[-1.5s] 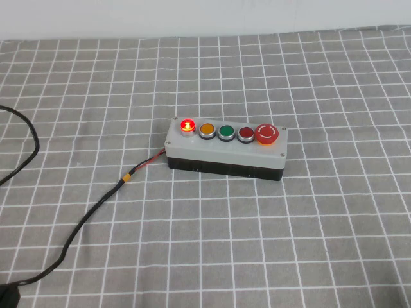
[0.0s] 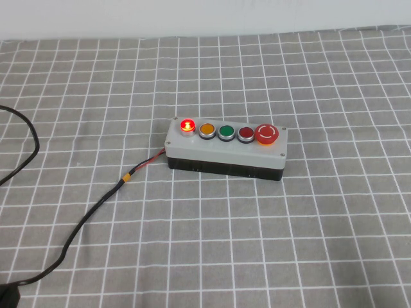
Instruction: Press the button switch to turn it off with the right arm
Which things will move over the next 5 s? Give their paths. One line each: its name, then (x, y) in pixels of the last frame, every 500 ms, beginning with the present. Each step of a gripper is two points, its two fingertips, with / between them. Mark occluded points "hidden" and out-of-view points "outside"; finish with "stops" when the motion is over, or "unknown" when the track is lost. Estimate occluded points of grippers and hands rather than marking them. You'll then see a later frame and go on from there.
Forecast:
robot's right gripper: outside outside outside outside (324, 55)/(324, 55) (216, 94)/(216, 94) (185, 112)/(185, 112) (185, 116)/(185, 116) (186, 119)/(186, 119) (188, 106)/(188, 106) outside

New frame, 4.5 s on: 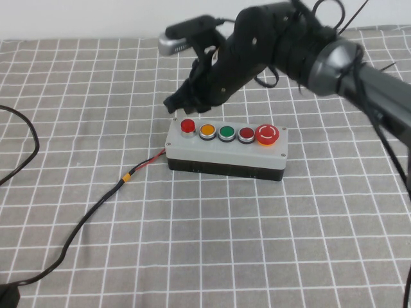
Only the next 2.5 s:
robot's right gripper: (188, 106)/(188, 106) outside (336, 25)/(336, 25) (394, 166)/(394, 166) outside outside

